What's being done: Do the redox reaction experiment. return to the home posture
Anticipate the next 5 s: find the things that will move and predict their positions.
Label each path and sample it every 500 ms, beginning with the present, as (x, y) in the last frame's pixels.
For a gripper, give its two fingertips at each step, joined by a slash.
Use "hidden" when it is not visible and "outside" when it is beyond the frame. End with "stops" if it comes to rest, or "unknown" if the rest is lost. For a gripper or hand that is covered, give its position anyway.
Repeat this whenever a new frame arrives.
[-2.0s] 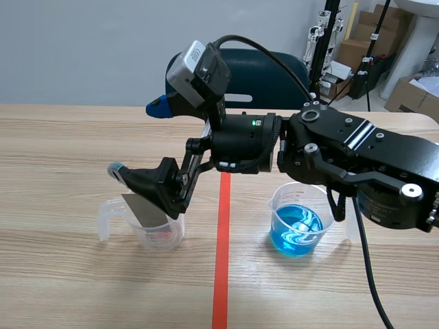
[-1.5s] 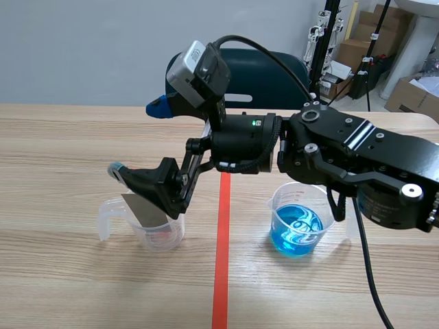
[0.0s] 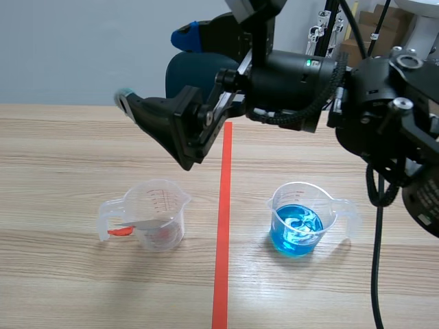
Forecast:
robot's right gripper: (131, 89)/(183, 40) (200, 120)/(254, 66) (285, 168)/(345, 111) (351, 214)/(417, 160) (358, 209)/(421, 152) (357, 240)/(419, 178) (348, 239)/(412, 176) (349, 238)/(412, 176) (349, 238)/(412, 176) (354, 228)/(422, 170) (353, 232)/(420, 174)

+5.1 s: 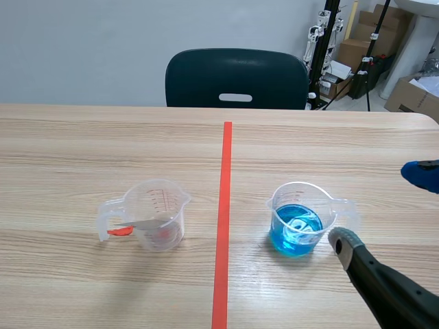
robot's left gripper: outside outside outside/(10, 147) outside/(30, 178) (4, 131)/(49, 198) (32, 143)/(75, 210) (33, 161)/(73, 226) (31, 155)/(74, 215) stops
robot's right gripper: (353, 232)/(420, 174) (355, 227)/(423, 172) (354, 232)/(421, 177) (351, 240)/(417, 181) stops

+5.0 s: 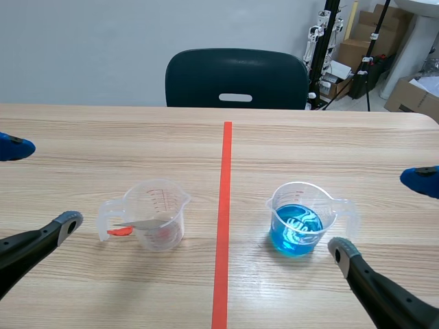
robot's left gripper: (31, 155)/(74, 215) (28, 157)/(74, 214) outside/(25, 229) outside outside outside outside outside outside outside/(21, 161) outside/(28, 183)

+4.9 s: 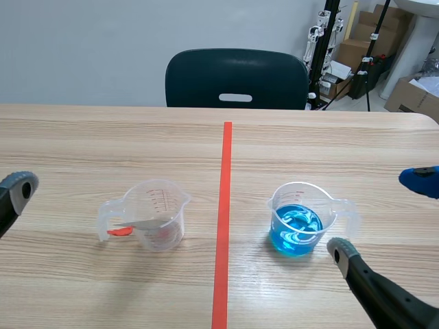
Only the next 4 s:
robot's left gripper: outside/(25, 176) outside/(34, 193) outside/(45, 222) outside/(46, 221) outside/(46, 223) outside/(46, 228) stops

